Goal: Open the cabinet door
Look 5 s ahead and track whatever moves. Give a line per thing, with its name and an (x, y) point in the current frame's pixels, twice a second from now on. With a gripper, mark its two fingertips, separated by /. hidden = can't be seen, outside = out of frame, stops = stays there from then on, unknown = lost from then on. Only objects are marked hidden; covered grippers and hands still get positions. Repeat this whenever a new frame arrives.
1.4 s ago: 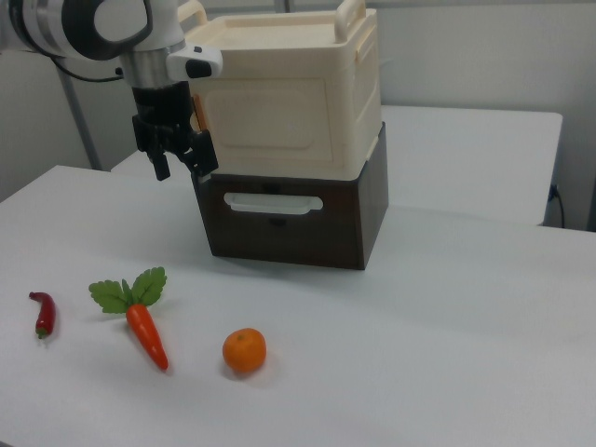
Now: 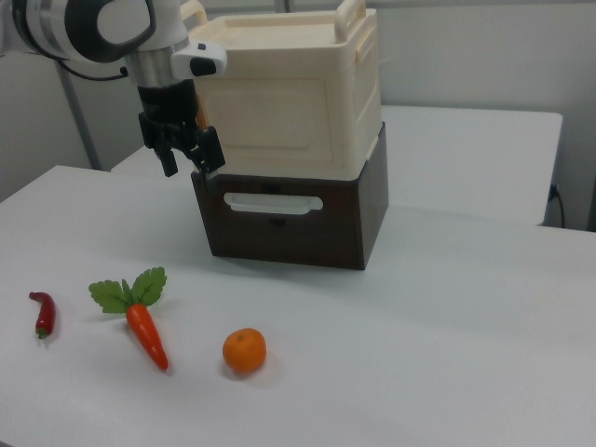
cream cabinet door: (263, 122) (263, 122) (263, 122) (263, 122) (263, 122) (261, 125) (259, 128) (269, 140) (278, 152) (297, 155) (317, 158)
gripper: (210, 191)/(174, 176) (212, 189)/(179, 180) (219, 138)/(181, 133) (215, 119)/(186, 117) (206, 117)/(195, 117) (202, 116)/(196, 116) (192, 129)/(186, 129) (218, 164)/(190, 162) (249, 201)/(195, 193) (236, 207)/(184, 197) (188, 192)/(147, 184)

